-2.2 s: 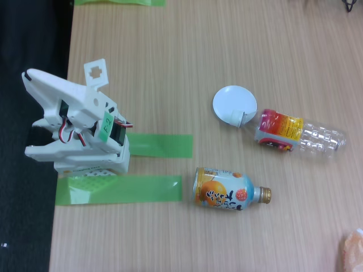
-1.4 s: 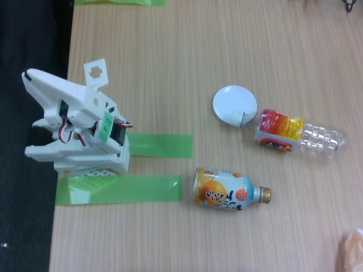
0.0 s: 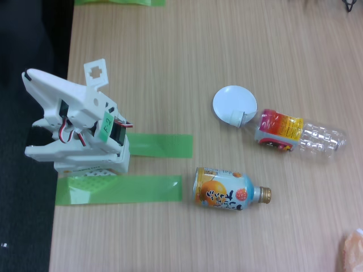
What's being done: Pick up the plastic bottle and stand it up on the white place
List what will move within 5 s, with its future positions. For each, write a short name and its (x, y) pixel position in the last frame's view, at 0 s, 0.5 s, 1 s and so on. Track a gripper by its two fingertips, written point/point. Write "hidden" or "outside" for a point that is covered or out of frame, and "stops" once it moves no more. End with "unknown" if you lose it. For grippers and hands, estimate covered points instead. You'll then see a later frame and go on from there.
gripper: (26, 72)/(26, 72) (26, 72)/(26, 72) (78, 59)/(78, 59) (135, 57)/(104, 26) (295, 67)/(292, 25) (264, 82)/(273, 57) (237, 112)/(240, 89) (227, 125)/(230, 105) (234, 127)/(237, 107) (239, 122)/(241, 103) (236, 125)/(238, 106)

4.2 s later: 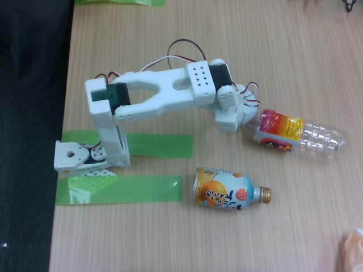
gripper: (235, 127)/(239, 108) (235, 122)/(237, 103) (239, 124)/(240, 105) (238, 124)/(240, 106) (238, 124)/(240, 106) (240, 130)/(243, 111) (243, 135)/(246, 117) (243, 135)/(246, 117) (241, 137)/(244, 119) (233, 139)/(236, 121) (233, 139)/(236, 121)

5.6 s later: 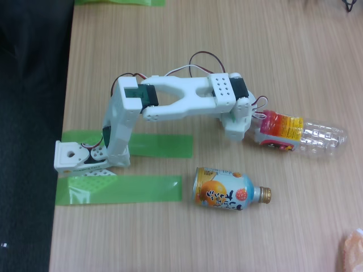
clear plastic bottle with red and yellow label: (295, 133) (296, 137) (296, 136) (295, 121) (293, 106) (279, 88) (276, 64) (244, 35) (187, 56) (188, 59) (211, 51)
gripper: (237, 137)/(240, 119) (239, 136)/(241, 125) (240, 135)/(241, 124) (253, 120)/(254, 108) (261, 104)/(263, 90) (264, 93)/(266, 79) (267, 69)/(268, 52) (245, 45)/(243, 25) (186, 52)/(181, 34) (198, 50)/(191, 33) (222, 32)/(214, 17)

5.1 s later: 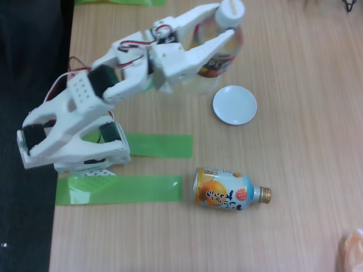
clear plastic bottle with red and yellow label: (216, 50) (235, 58) (242, 65) (241, 71) (243, 72) (247, 71) (251, 72) (250, 75) (244, 79) (243, 79) (242, 75)
gripper: (232, 26)/(224, 11) (265, 26)/(257, 13) (260, 46)/(253, 33) (258, 48)/(251, 35) (266, 51)/(259, 39) (268, 50)/(261, 38) (273, 50)/(265, 38) (273, 50)/(265, 38) (263, 59)/(256, 48) (261, 60)/(251, 44) (260, 60)/(247, 38)

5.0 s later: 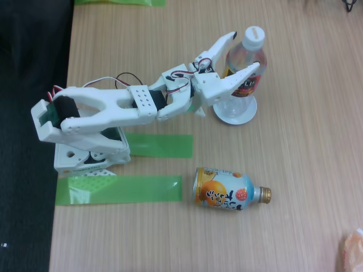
gripper: (260, 60)/(247, 38) (257, 52)/(243, 29) (256, 63)/(241, 31) (254, 114)/(235, 84) (160, 73)/(119, 54) (101, 60)/(64, 49) (35, 58)/(9, 55) (51, 53)/(16, 51) (36, 63)/(7, 70) (36, 65)/(18, 67) (28, 67)/(27, 67)

